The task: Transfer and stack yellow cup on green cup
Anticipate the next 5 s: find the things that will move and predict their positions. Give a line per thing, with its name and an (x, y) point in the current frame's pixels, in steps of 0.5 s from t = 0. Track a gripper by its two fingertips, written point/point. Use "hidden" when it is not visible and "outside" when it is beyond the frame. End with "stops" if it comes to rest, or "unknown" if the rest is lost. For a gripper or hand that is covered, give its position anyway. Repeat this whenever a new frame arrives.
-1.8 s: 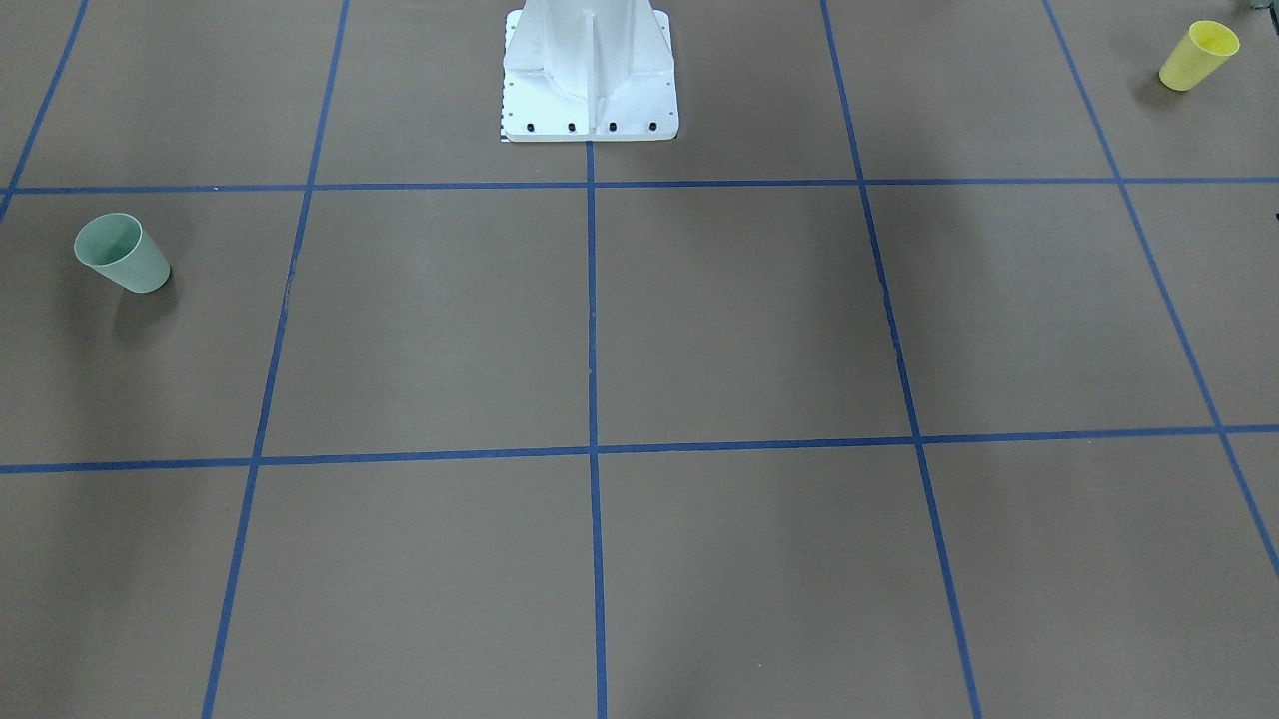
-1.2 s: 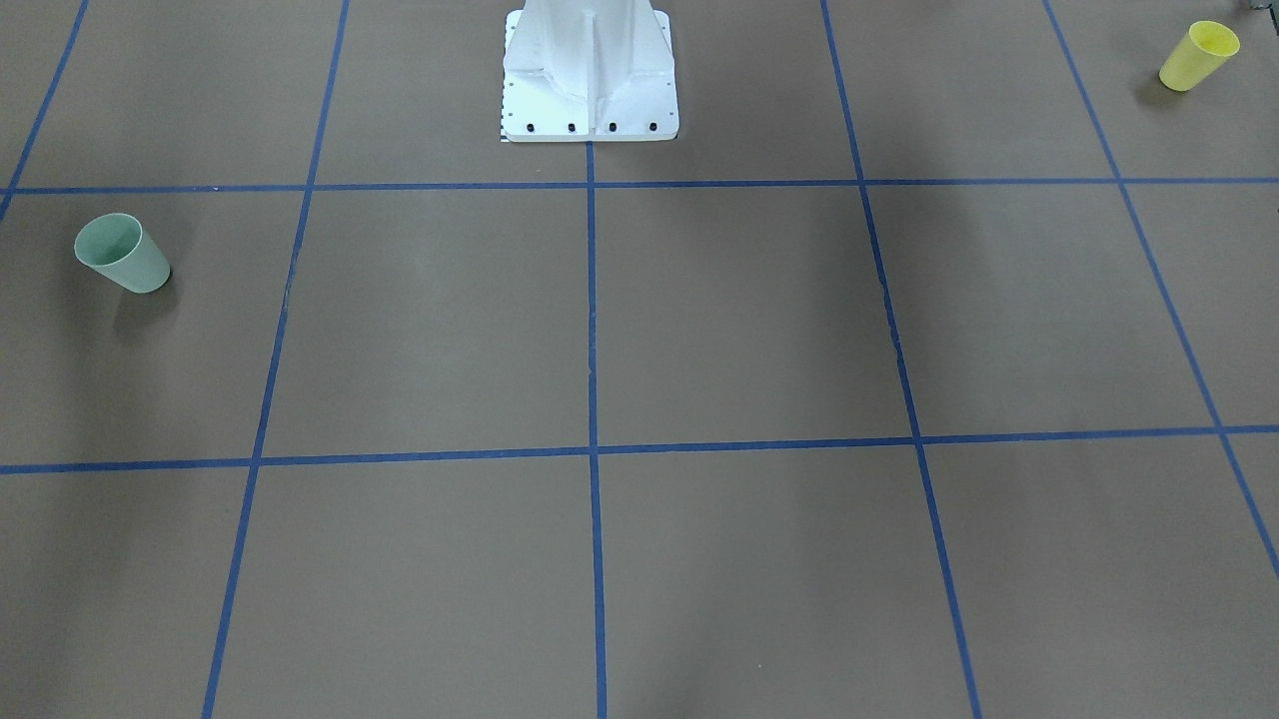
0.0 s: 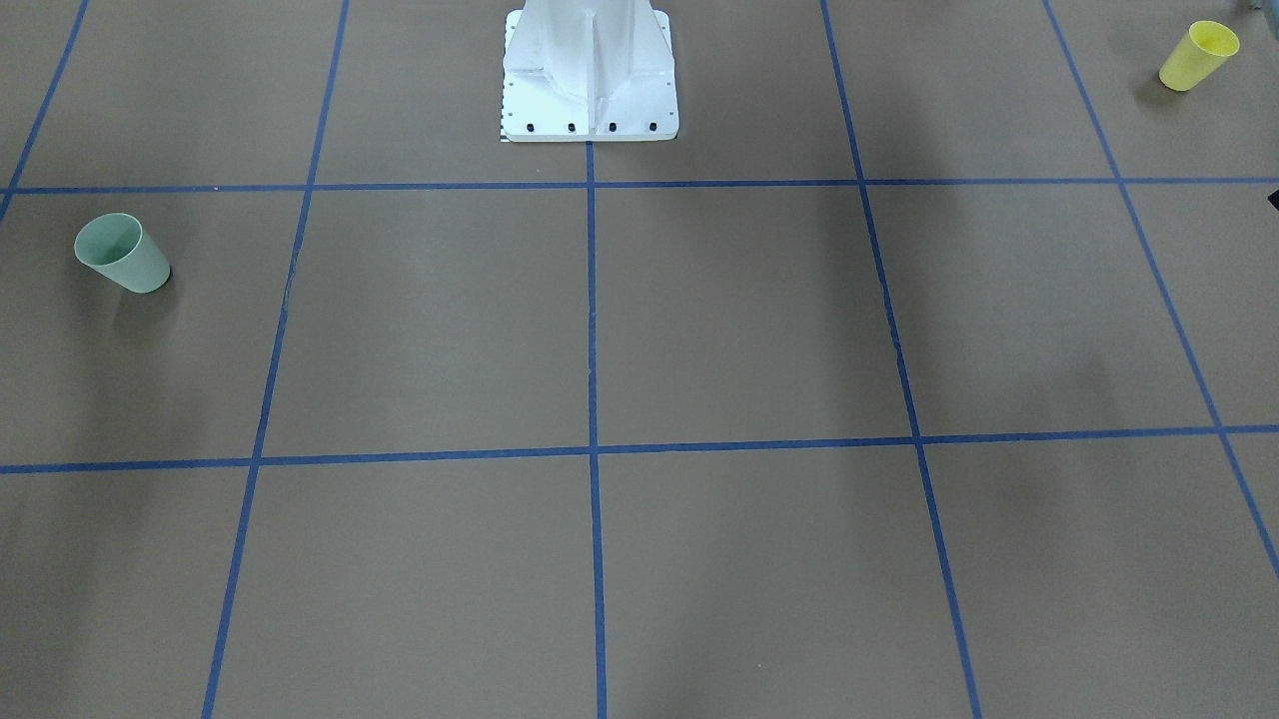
robot's left gripper: outside/(1277, 202) outside/(1268, 198) outside/(1262, 190) (1253, 155)/(1253, 209) (1212, 137)/(1232, 192) (1194, 100)/(1228, 148) (1191, 86)/(1231, 128) (1169, 72)/(1210, 111) (1178, 63)/(1221, 99) (1177, 54)/(1222, 88) (1174, 48)/(1220, 79)
robot's right gripper: outside (5, 292)/outside (32, 293)/outside (63, 291)/outside (96, 292)/(14, 311) (98, 301)/(13, 320) (97, 301)/(12, 319) (100, 299)/(16, 317) (107, 298)/(24, 316) (116, 295)/(33, 314) (120, 292)/(37, 313)

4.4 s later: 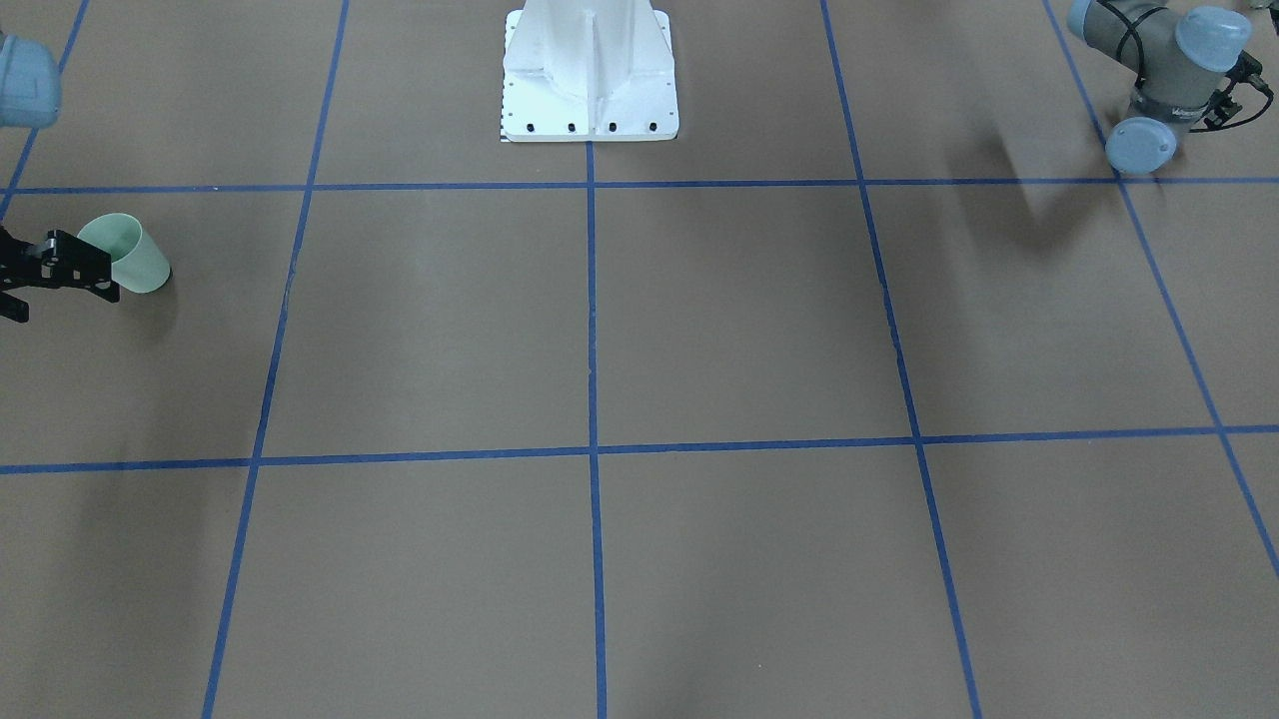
robot's left gripper: (1180, 56)/(1225, 90) (1173, 49)/(1219, 80) (1176, 45)/(1224, 75) (1182, 44)/(1229, 73) (1189, 43)/(1232, 68) (1206, 34)/(1242, 55) (1250, 12)/outside outside outside outside outside
robot's right gripper: (115, 295)/(32, 315) (120, 293)/(37, 314) (123, 289)/(40, 310) (129, 286)/(46, 308) (132, 281)/(50, 304) (142, 277)/(61, 301) (147, 273)/(68, 297) (157, 270)/(79, 290) (166, 270)/(91, 288) (173, 275)/(96, 294) (179, 295)/(96, 319)

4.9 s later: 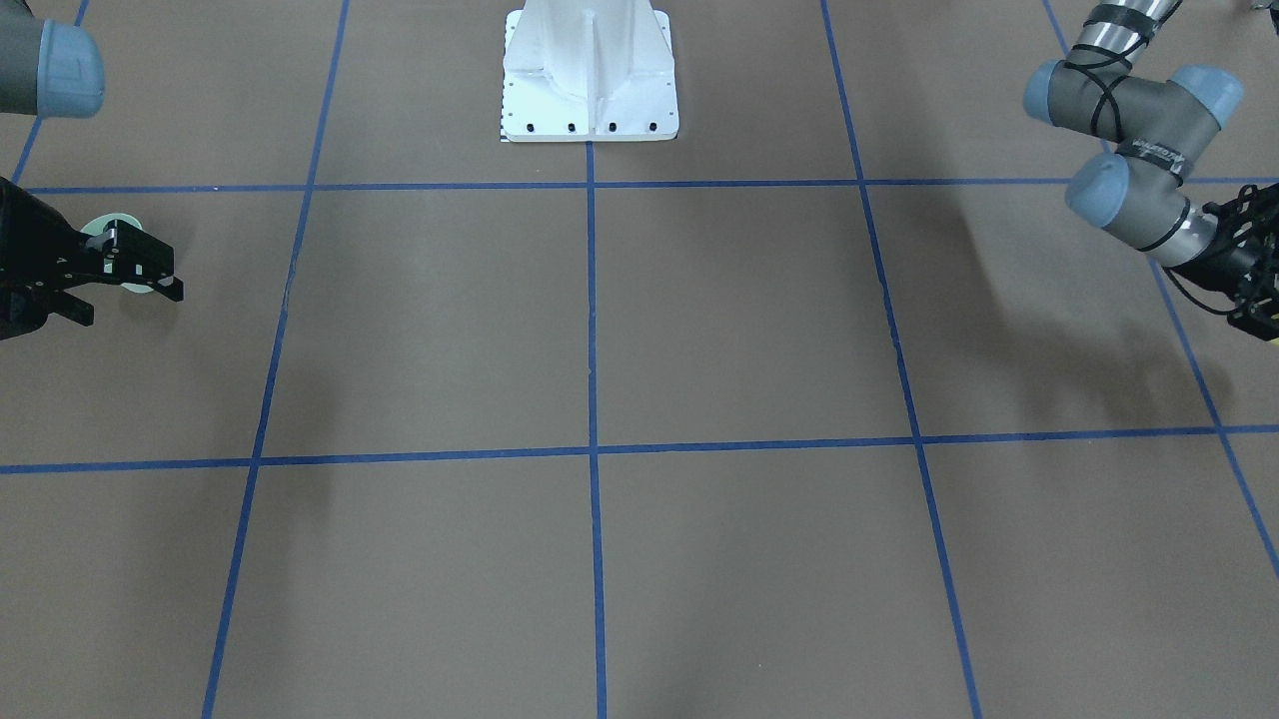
yellow cup: hidden hidden (863, 441) (749, 382) (635, 323) (528, 268) (528, 268) (525, 265) (522, 262) (522, 260) (482, 271)
robot's left gripper: outside (1176, 428)/(1142, 462) (875, 453)/(815, 455) (637, 390)/(589, 357) (564, 330)/(533, 285) (541, 300)/(514, 252) stops
robot's right gripper: (179, 293)/(97, 316) (176, 317)/(90, 339) (197, 336)/(110, 363) (225, 346)/(142, 377) (294, 330)/(215, 366) (397, 300)/(322, 337) (464, 273)/(392, 308) (502, 263)/(432, 295) (508, 261)/(450, 287) (509, 259)/(463, 281) (499, 265)/(485, 271)

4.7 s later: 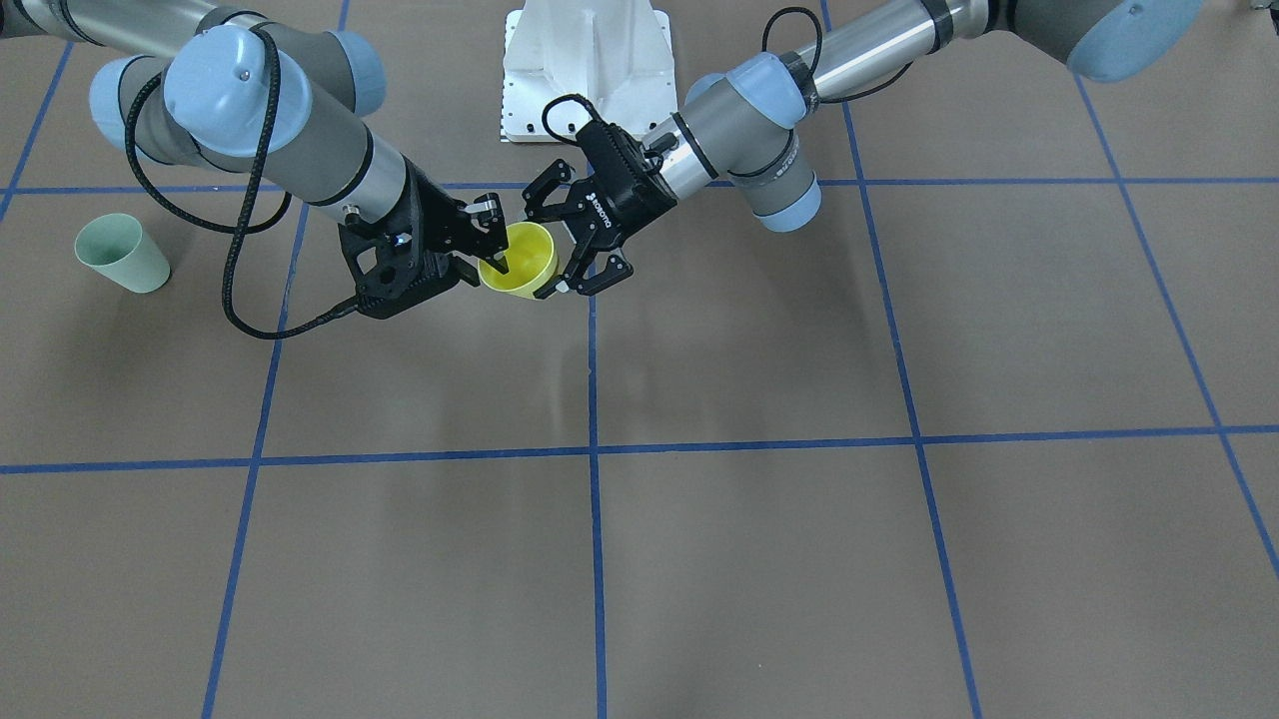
yellow cup: (522, 260) (462, 277) (403, 294) (343, 311) (241, 268) (137, 224) (86, 204) (91, 215) (105, 233) (112, 242) (112, 242)
robot's left gripper: (536, 292)/(509, 244) (536, 293)/(507, 244) (550, 300)/(512, 236) (557, 303)/(517, 239) (595, 337)/(547, 280) (603, 347)/(554, 292) (603, 346)/(553, 292) (598, 343)/(549, 289) (597, 342)/(547, 287) (611, 360)/(557, 310) (747, 478)/(675, 451)
robot's right gripper: (505, 262)/(473, 277) (496, 263)/(489, 267) (469, 261)/(465, 263) (315, 306)/(312, 307) (105, 258)/(103, 258) (58, 198)/(55, 198) (54, 195)/(51, 195) (52, 199)/(50, 199) (56, 202)/(47, 201) (60, 210)/(8, 206) (32, 274)/outside

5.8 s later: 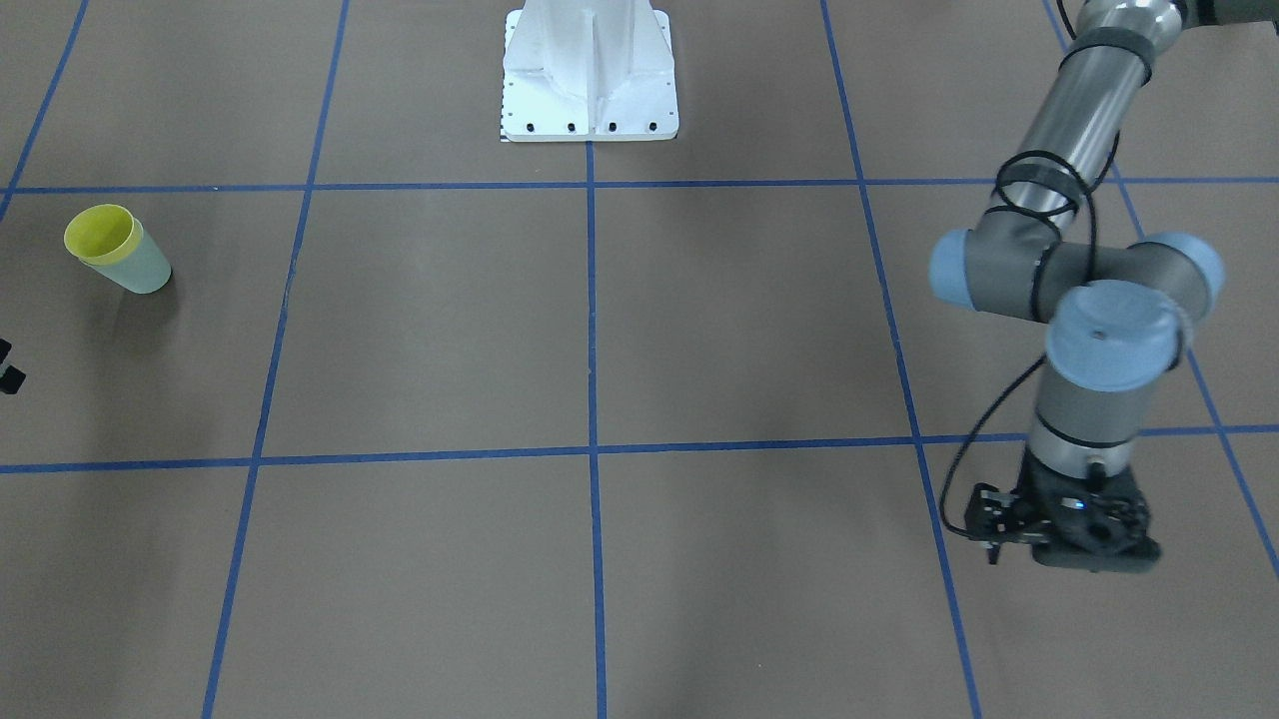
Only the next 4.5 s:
robot's left gripper: (1088, 561)/(995, 554) outside/(1226, 490) outside outside outside outside outside stops
robot's right gripper: (18, 385)/outside outside outside outside outside outside outside outside outside outside

